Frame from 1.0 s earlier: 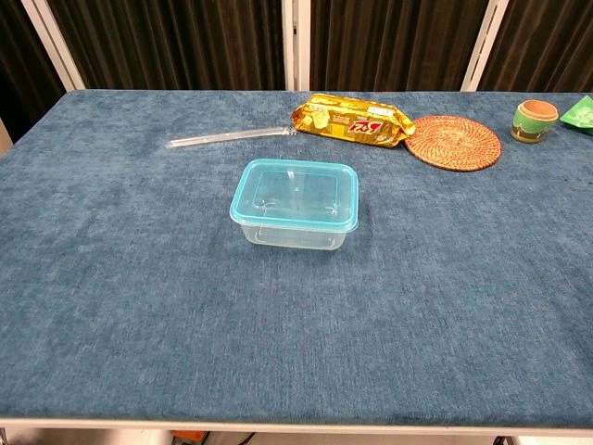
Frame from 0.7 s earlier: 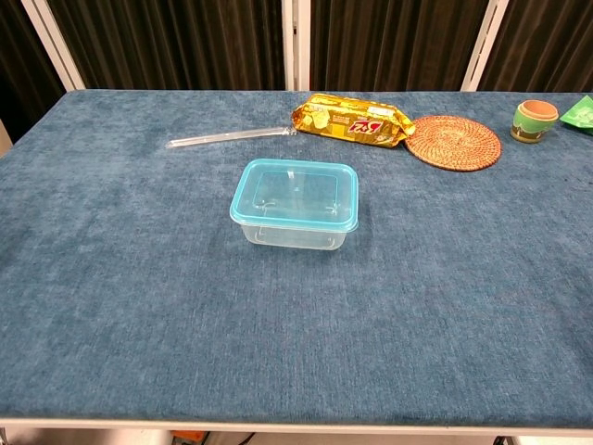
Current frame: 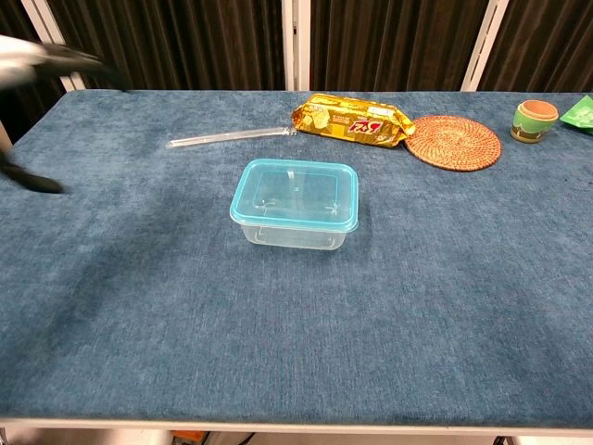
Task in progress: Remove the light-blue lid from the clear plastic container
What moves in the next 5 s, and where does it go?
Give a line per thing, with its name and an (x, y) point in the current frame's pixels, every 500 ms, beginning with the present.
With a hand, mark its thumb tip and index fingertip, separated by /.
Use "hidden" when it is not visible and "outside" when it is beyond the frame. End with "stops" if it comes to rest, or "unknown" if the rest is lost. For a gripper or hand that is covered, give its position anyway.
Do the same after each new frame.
light-blue plastic lid: (295, 195) (295, 195) (295, 195) (298, 192) (310, 191) (317, 194) (319, 196) (319, 197) (319, 196) (319, 193) (320, 190)
clear plastic container: (295, 206) (295, 206) (295, 206) (298, 203) (310, 203) (317, 206) stops
left robot hand: (63, 189)/(126, 86) (219, 217)/(287, 128) (250, 233)/(314, 149) (258, 235)/(314, 155) (275, 235)/(320, 158) (284, 239)/(323, 160) (285, 240)/(325, 162) stops
right robot hand: outside outside outside (591, 190)/(550, 101) (482, 218)/(434, 125) (398, 212)/(361, 123) (372, 231)/(332, 137) (369, 238)/(328, 144) (366, 235)/(326, 138) (367, 227)/(328, 128) (368, 214)/(337, 150)

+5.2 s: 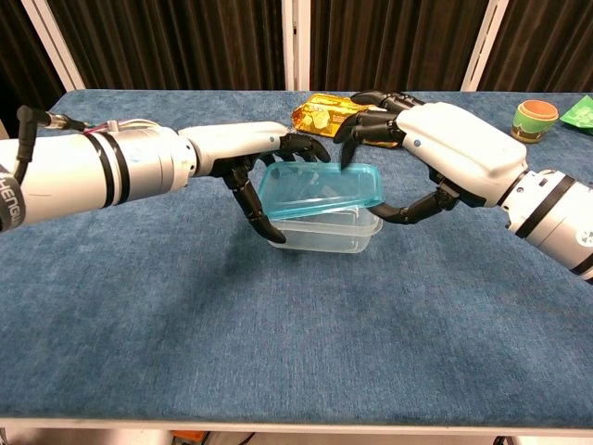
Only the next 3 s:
light-blue plastic lid: (321, 189) (321, 179) (323, 169) (385, 140) (455, 162) (452, 201) (448, 208)
left robot hand: (284, 241)/(329, 161) (278, 235)/(325, 149) (269, 227)/(320, 134) (203, 182)/(244, 76) (106, 155)/(135, 38) (61, 158)/(87, 38) outside
right robot hand: (368, 208)/(343, 168) (369, 195)/(369, 183) (372, 184)/(375, 173) (435, 156)/(439, 143) (504, 182)/(492, 132) (508, 229)/(468, 120) outside

